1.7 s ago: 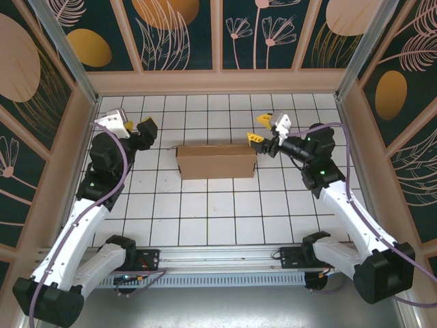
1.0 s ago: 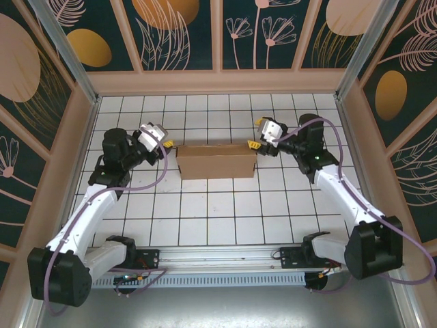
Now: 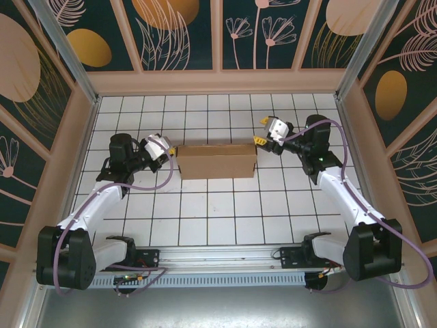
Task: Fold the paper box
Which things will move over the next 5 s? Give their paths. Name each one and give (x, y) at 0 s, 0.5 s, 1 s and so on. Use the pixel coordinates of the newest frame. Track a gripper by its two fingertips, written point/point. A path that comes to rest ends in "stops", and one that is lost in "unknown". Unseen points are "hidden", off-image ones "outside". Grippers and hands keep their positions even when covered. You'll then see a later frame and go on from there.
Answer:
brown cardboard box: (216, 161) (217, 160) (217, 159) (217, 159) (217, 158) (216, 154) (217, 147) stops
robot's left gripper: (170, 143)/(173, 148) (172, 144)/(172, 144) (172, 144)/(172, 144) (172, 144)/(172, 144) (172, 144)/(172, 144) (173, 144)/(173, 144) (175, 132)/(176, 132) (178, 132)/(178, 132) stops
robot's right gripper: (254, 136)/(260, 123) (257, 143)/(261, 132) (257, 148)/(261, 138) (258, 149)/(262, 141) (259, 149)/(261, 145) (257, 143)/(257, 143) (256, 134)/(257, 134) (257, 129)/(257, 129) stops

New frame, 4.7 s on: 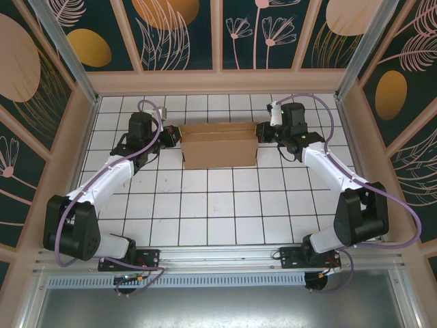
robot's left gripper: (179, 131)/(179, 131) (180, 131)/(180, 131) (180, 131)/(180, 131) (179, 133)/(179, 133) (179, 137)/(180, 137) (180, 142)/(181, 142) (182, 138)/(182, 138) (183, 136)/(183, 136) (182, 139)/(182, 138) (183, 136)/(183, 136) (184, 141)/(184, 141)
robot's right gripper: (257, 129)/(257, 129) (257, 130)/(257, 130) (257, 131)/(257, 131) (259, 134)/(260, 134) (260, 142)/(260, 142) (261, 142)/(261, 142) stops

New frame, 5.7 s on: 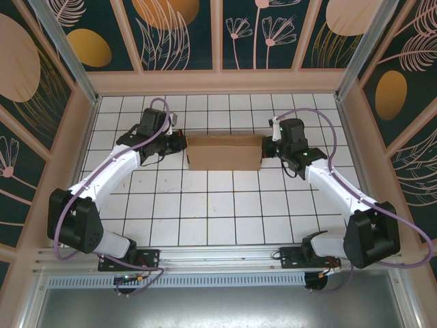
brown cardboard box: (225, 152) (225, 152) (225, 152) (225, 151) (226, 150) (226, 150) (226, 149) (226, 149) (220, 160) (218, 170) (217, 170)
robot's left gripper: (185, 143)/(185, 143) (185, 143)/(185, 143) (186, 142)/(186, 142) (184, 143)/(189, 142) (181, 143)/(190, 141) (178, 143)/(187, 138) (182, 145)/(188, 142) (185, 141)/(188, 140) (182, 167)/(184, 167) (176, 175)/(185, 171) (175, 171)/(182, 168)
robot's right gripper: (264, 142)/(264, 142) (259, 143)/(268, 143) (267, 132)/(274, 133) (264, 136)/(269, 137) (264, 137)/(269, 138) (264, 136)/(269, 138) (265, 140)/(269, 141) (264, 139)/(267, 140) (261, 166)/(262, 166) (257, 169)/(264, 170) (250, 170)/(255, 171)

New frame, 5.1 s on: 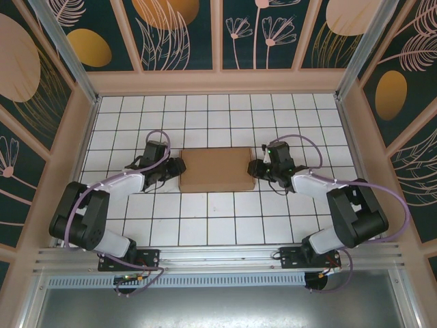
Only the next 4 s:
brown cardboard box: (217, 169) (219, 153) (220, 143) stops
robot's left gripper: (177, 169)/(183, 166) (182, 155)/(188, 152) (183, 142)/(191, 138) (167, 125)/(187, 118) (121, 138)/(148, 133) (110, 154)/(134, 147) (118, 148)/(142, 145) stops
robot's right gripper: (249, 168)/(254, 169) (251, 155)/(255, 157) (251, 141)/(255, 142) (250, 128)/(270, 133) (274, 129)/(299, 130) (293, 153)/(318, 155) (295, 144)/(318, 146) stops

